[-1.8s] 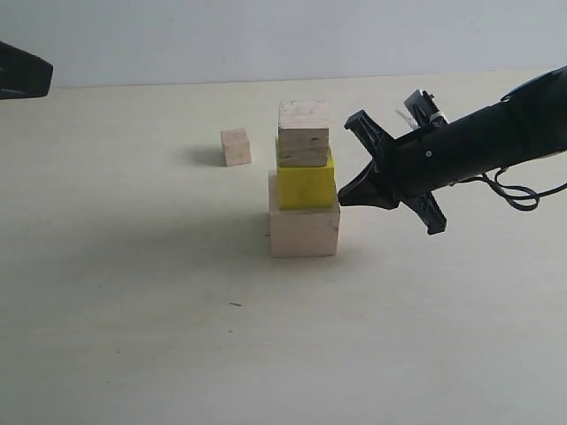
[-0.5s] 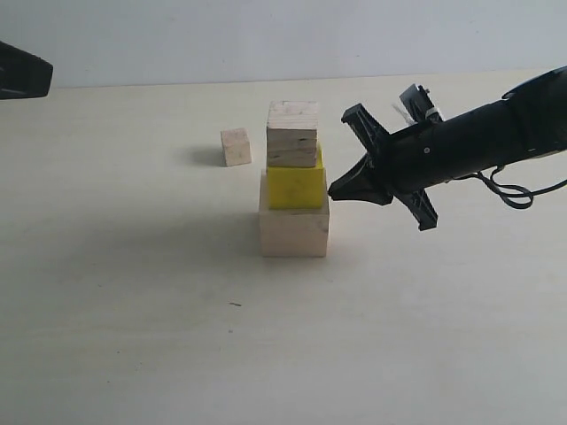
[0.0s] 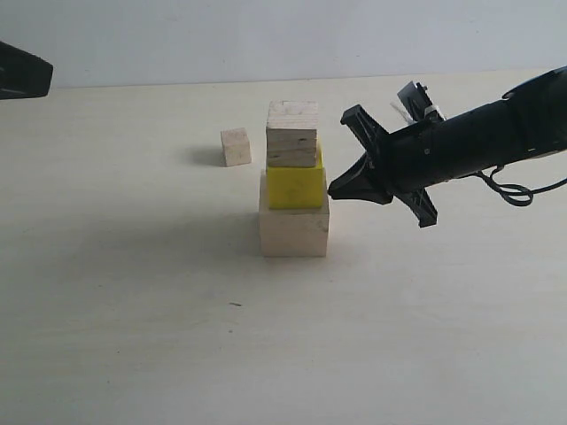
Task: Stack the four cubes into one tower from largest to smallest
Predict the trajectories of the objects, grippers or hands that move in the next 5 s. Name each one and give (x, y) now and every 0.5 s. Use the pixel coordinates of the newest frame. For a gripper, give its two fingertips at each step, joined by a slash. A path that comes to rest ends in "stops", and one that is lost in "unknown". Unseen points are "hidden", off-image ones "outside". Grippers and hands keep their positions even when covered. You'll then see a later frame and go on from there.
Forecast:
robot's left gripper: (43, 77)/(44, 78) (43, 77)/(44, 78) (43, 77)/(44, 78) (114, 104)/(115, 104) (136, 39)/(136, 39) (170, 70)/(206, 76) (181, 100)/(220, 95) (213, 122)/(250, 124) (210, 126)/(248, 122) (215, 125)/(252, 116) (223, 146)/(259, 135)
robot's right gripper: (330, 193)/(330, 193) (328, 189)/(329, 189) (345, 167)/(345, 167) (492, 68)/(492, 68) (545, 19)/(545, 19) (553, 50)/(553, 50) (555, 54)/(555, 54) stops

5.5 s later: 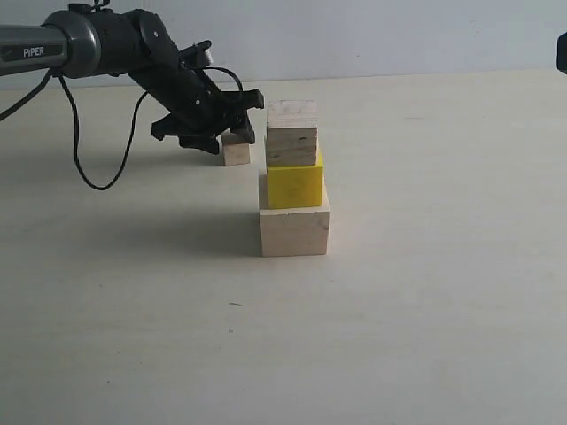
small wooden cube: (235, 147) (222, 145) (214, 144) (214, 144) (214, 144) (214, 144) (214, 144) (214, 144) (214, 144) (208, 139) (182, 110)
robot's left gripper: (222, 150)/(258, 140) (205, 149)/(241, 143) (183, 131)/(221, 131) (197, 124)/(235, 122) (202, 121)/(239, 122) (203, 133)/(238, 136) (204, 133)/(234, 136) (202, 133)/(236, 136) (202, 133)/(236, 136) (203, 138)/(236, 142) (183, 114)/(212, 120)

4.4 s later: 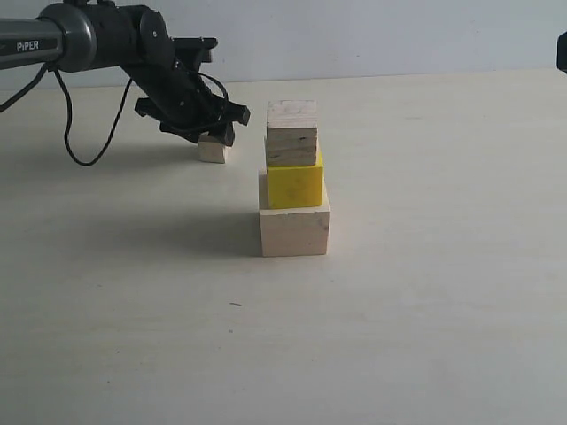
small wooden cube: (214, 144) (188, 116) (179, 59) (250, 42) (273, 58) (293, 63) (294, 70) (295, 77) stops
robot's left gripper: (202, 138)/(236, 142) (194, 129)/(222, 135) (163, 31)/(188, 39) (252, 30)/(268, 51) (251, 34)/(288, 39) (271, 53)/(320, 52) (265, 51)/(316, 48) (268, 57)/(320, 47) (278, 90)/(327, 82) (273, 71)/(324, 62) (273, 73)/(324, 66)
robot's right gripper: (556, 53)/(556, 54) (556, 53)/(556, 54) (556, 53)/(557, 54) (556, 58)/(557, 59) (557, 60)/(558, 60) (559, 65)/(560, 65) (554, 62)/(555, 62) (559, 78)/(560, 78) (489, 119)/(489, 119) stops

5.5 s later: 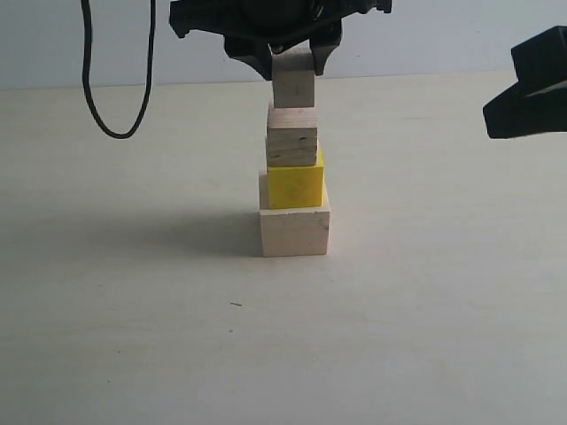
small wooden cube: (293, 77) (288, 88) (289, 90) (291, 94) stops
robot's left gripper: (270, 71)/(321, 65) (266, 80)/(316, 76) (268, 83)/(318, 78) (269, 85)/(320, 80) (271, 91)/(320, 86) (250, 93)/(344, 84) (246, 48)/(351, 32) outside outside outside outside
robot's right gripper: (488, 122)/(489, 121) (488, 122)/(488, 122) (488, 122)/(488, 122) (488, 122)/(488, 122) (489, 127)/(489, 127) (489, 127)/(489, 127) (489, 127)/(489, 127) (489, 128)/(489, 128) (565, 43)/(565, 43) outside outside

